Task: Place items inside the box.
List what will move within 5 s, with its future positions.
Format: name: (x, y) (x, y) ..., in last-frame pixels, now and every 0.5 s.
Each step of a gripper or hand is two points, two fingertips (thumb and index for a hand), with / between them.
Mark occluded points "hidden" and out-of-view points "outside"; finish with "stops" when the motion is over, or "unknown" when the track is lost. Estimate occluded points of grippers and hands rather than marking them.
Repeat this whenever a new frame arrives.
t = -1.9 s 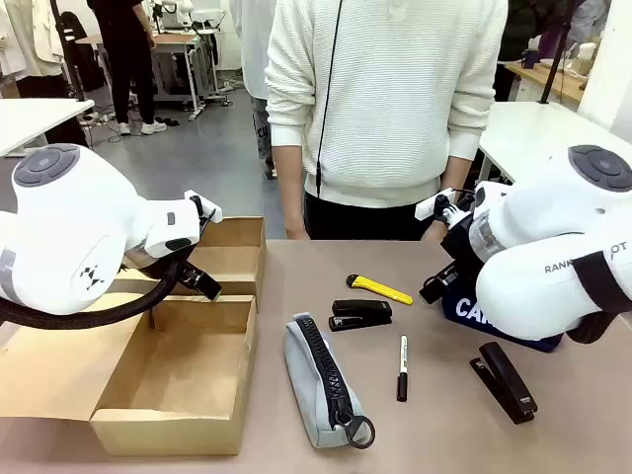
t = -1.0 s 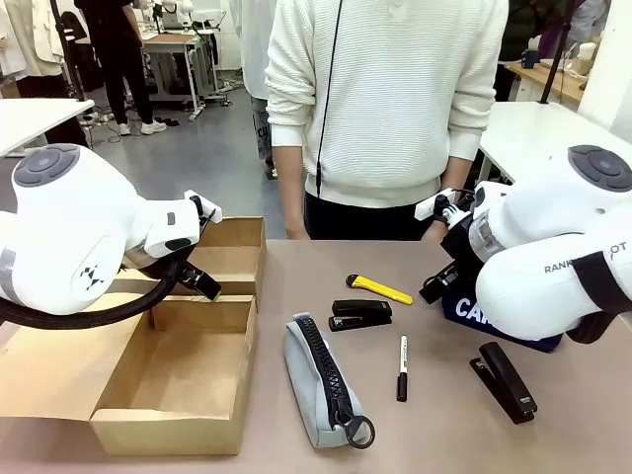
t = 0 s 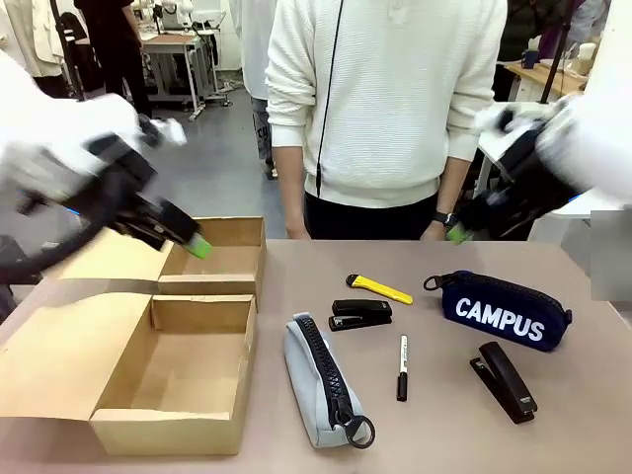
navy CAMPUS pencil case: (505, 311) (505, 311) (505, 311) (505, 311) (505, 311) (505, 311) (465, 302) (398, 286) (332, 270) (265, 254) (217, 245)
hand on the left: (311, 248)/(300, 264) (312, 248)/(301, 264) (310, 248)/(300, 264) (309, 248)/(298, 264) (307, 248)/(296, 264) (306, 248)/(296, 264) (293, 244)/(281, 257) (272, 237)/(258, 245) (251, 230)/(235, 233) (231, 224)/(211, 221) (219, 223)/(197, 217)
hand on the right: (419, 245)/(427, 263) (420, 245)/(428, 263) (415, 238)/(419, 253) (410, 231)/(410, 243) (406, 224)/(402, 233) (435, 256)/(458, 281) (441, 265)/(470, 294) (431, 258)/(454, 284) (420, 252)/(438, 275) (410, 245)/(423, 265) (403, 240)/(410, 257)
robot's left gripper: (203, 245)/(165, 237) outside outside outside stops
robot's right gripper: (495, 232)/(452, 238) outside outside outside outside outside outside outside outside outside (630, 301)/outside

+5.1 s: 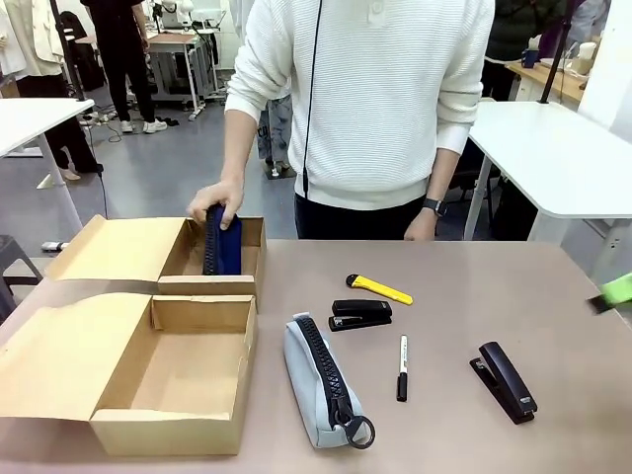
navy CAMPUS pencil case: (222, 248) (238, 258) stops
hand on the left: (223, 228)/(200, 222) (259, 226)/(239, 243) (236, 199)/(217, 227) (296, 230)/(286, 240) (275, 243)/(266, 259) (274, 242)/(264, 259) (280, 244)/(270, 260) (298, 243)/(288, 260) (300, 242)/(290, 259) (300, 242)/(290, 259) (337, 207)/(331, 217)
hand on the right: (404, 241)/(411, 258) (404, 243)/(411, 260) (410, 242)/(417, 259) (407, 235)/(414, 253) outside outside outside outside (393, 283)/(404, 293) (389, 285)/(398, 292) outside
robot's right gripper: (585, 307)/(597, 293) (551, 307)/(555, 304) (426, 293)/(427, 320) (395, 288)/(394, 319) (378, 287)/(382, 323) (357, 292)/(361, 325) (358, 314)/(361, 332) stops

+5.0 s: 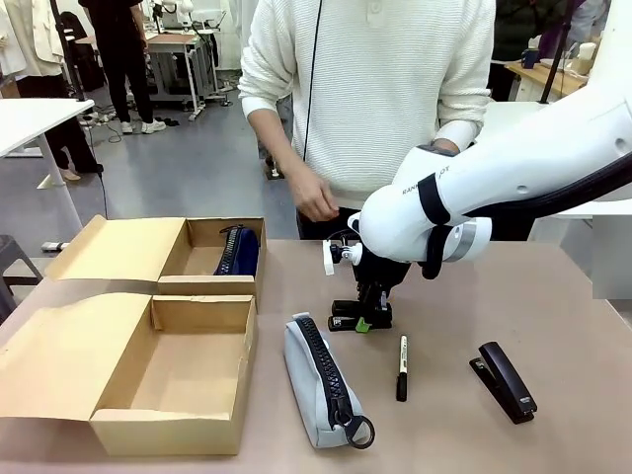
yellow utility knife: hidden (362, 210) (247, 222) (195, 261) (195, 267) (195, 269) (195, 269) (195, 269) (195, 269) hidden hidden
black stapler: (360, 315) (360, 315) (364, 306) (364, 299) (349, 319) (313, 324) (297, 326) (287, 328) (257, 319) (173, 333) (182, 346)
hand on the left: (337, 207)/(331, 217) (348, 210)/(336, 216) (249, 208)/(240, 221) (233, 225)/(228, 243) (287, 191)/(288, 215) (279, 230)/(272, 248) (272, 242)/(262, 258) (269, 242)/(258, 258) (271, 238)/(259, 255) outside outside
robot's right gripper: (357, 316)/(359, 328) (357, 316)/(359, 328) (358, 314)/(360, 326) (374, 281)/(373, 294) (344, 321)/(342, 340) (337, 319)/(332, 336) (309, 325)/(300, 342) (309, 325)/(300, 342) (268, 324)/(255, 338) (180, 330)/(158, 339) (203, 337)/(183, 344)

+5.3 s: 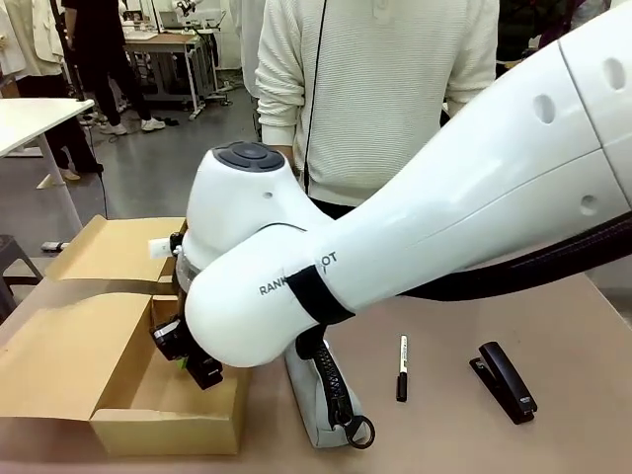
black stapler: (188, 354) (190, 361) (204, 385) stops
black stapler: (505, 383) (505, 383) (505, 383) hidden hidden (358, 207) (299, 230) (239, 253) (203, 267) stops
hand on the left: outside outside outside outside (344, 204)/(336, 220) outside outside outside (231, 229)/(214, 238) (250, 235)/(236, 247) (270, 241)/(259, 256)
hand on the right: outside (447, 311)/(481, 335) (476, 364)/(492, 387) outside outside (373, 191)/(381, 208) outside outside outside outside (396, 242)/(405, 258)
robot's right gripper: (205, 351)/(183, 359) (214, 348)/(167, 364) (219, 343)/(167, 361) (222, 337)/(166, 356) (221, 338)/(164, 360) (246, 336)/(187, 361) (373, 343)/(321, 363) (367, 341)/(315, 361) (516, 252)/(482, 220) outside outside

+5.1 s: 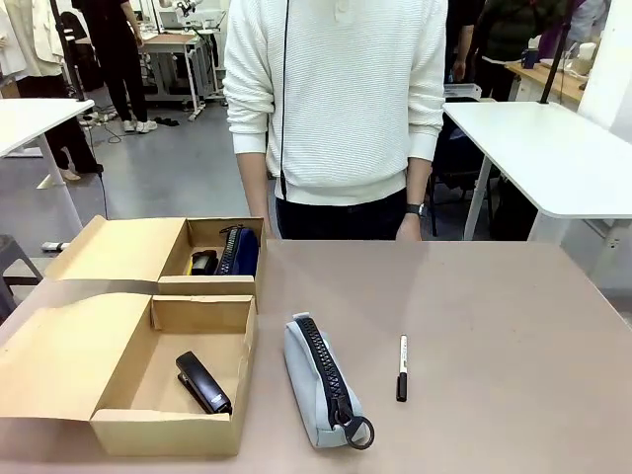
white marker with black cap: (403, 368) (403, 368) (403, 368) (403, 368) (403, 368) (403, 368) (400, 345) (368, 229) (283, 218) (204, 223) (194, 250)
hand on the left: (274, 242)/(264, 258) (273, 244)/(263, 260) (271, 242)/(261, 258) (285, 242)/(273, 258) (291, 241)/(280, 257) (282, 238)/(274, 252) (287, 240)/(278, 255) (335, 213)/(335, 223) (269, 203)/(263, 212) (204, 213)/(197, 223) (198, 248)/(183, 257)
hand on the right: (396, 242)/(405, 258) (400, 244)/(408, 260) (395, 242)/(404, 258) (385, 231)/(391, 239) (382, 260)/(388, 274) (386, 355)/(396, 385) (391, 331)/(391, 355) (369, 225)/(373, 236) (381, 225)/(384, 234) (398, 232)/(402, 241) (414, 246)/(421, 261)
robot's right gripper: outside outside outside outside (567, 318)/(524, 283) outside outside outside outside/(617, 242) (425, 370)/(371, 338) (428, 389)/(370, 364)

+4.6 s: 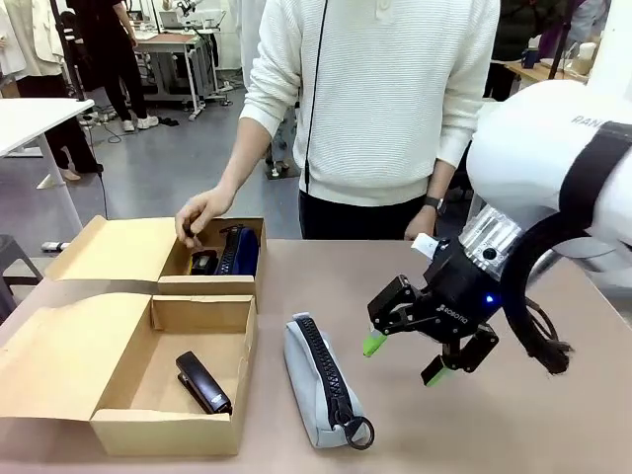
white marker with black cap: (194, 238) (195, 252) (200, 256) stops
light gray pencil case: (325, 382) (325, 382) (325, 382) (325, 382) (325, 382) (325, 382) (325, 382) (323, 381) (318, 371) (306, 354) (291, 338)
cardboard box with hinged lid: (163, 255) (163, 255) (163, 255) (163, 255) (163, 255) (163, 255) (163, 255) (163, 255) (163, 255) (179, 250) (199, 244)
hand on the left: (193, 231)/(188, 244) (200, 245)/(184, 255) (248, 222)/(235, 233) (301, 211)/(296, 225) (277, 238)/(267, 253) (263, 246)/(252, 260) (266, 245)/(255, 260) (273, 239)/(262, 255) (236, 213)/(219, 224) (211, 184)/(192, 203) (207, 158)/(192, 188)
hand on the right: (405, 239)/(412, 250) (414, 246)/(421, 261) outside outside outside outside outside outside (231, 201)/(219, 223) (193, 208)/(174, 231) (194, 201)/(169, 226)
robot's right gripper: (420, 379)/(365, 348) (425, 397)/(364, 380) (375, 372)/(319, 383) (348, 379)/(293, 388) (347, 391)/(293, 400) (340, 393)/(300, 399) (331, 395)/(309, 399) (324, 396)/(319, 397) (319, 383)/(314, 383) (335, 373)/(329, 370) (324, 367)/(318, 364)

